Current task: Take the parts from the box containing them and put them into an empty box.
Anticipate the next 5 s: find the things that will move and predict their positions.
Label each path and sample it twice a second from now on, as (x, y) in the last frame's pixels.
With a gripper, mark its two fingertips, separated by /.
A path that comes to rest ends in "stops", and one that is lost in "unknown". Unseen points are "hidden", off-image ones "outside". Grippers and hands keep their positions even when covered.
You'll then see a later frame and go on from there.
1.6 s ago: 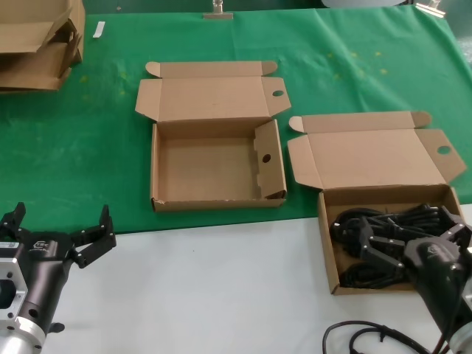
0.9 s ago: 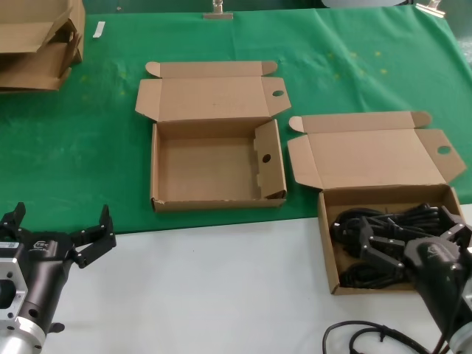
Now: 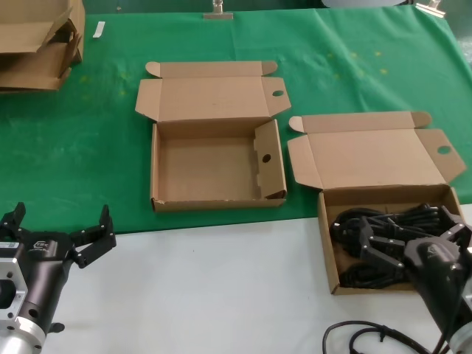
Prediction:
robot's right gripper: (367, 221)/(442, 210) (367, 221)/(442, 210) (367, 221)/(442, 210) (367, 221)/(442, 210) (369, 224)/(445, 209) (394, 242)/(465, 190) (405, 233)/(436, 169) (416, 242)/(434, 176) (407, 256)/(422, 190) (396, 252)/(411, 188) (389, 247)/(400, 195)

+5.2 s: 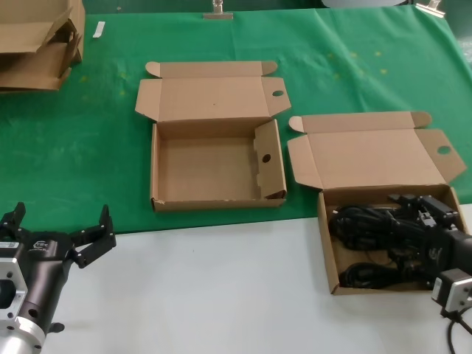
bundled black cable: (390, 226) (390, 222) (395, 211) (384, 185) (296, 159) (253, 155) (219, 154) (218, 162) (217, 174) (216, 184) (216, 184)
robot's right gripper: (387, 243)/(396, 201) (383, 235)/(389, 213) (392, 223)/(394, 214) (383, 190)/(387, 181) (278, 167)/(280, 157) (226, 157)/(227, 148) (220, 160)/(220, 152) (220, 166)/(221, 156) (226, 174)/(229, 151) (261, 162)/(278, 119) (280, 191)/(312, 135)

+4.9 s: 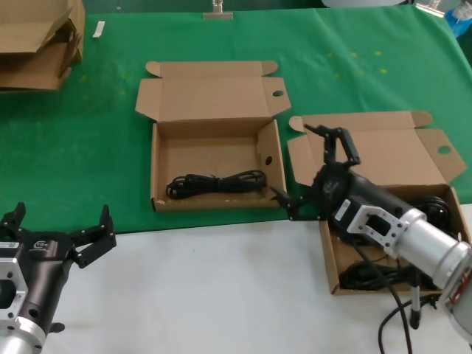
robot's right gripper: (276, 186)/(305, 130) (296, 207)/(340, 152) (317, 217)/(373, 173) (339, 223)/(406, 193) (364, 225)/(439, 211) (367, 225)/(442, 213) stops

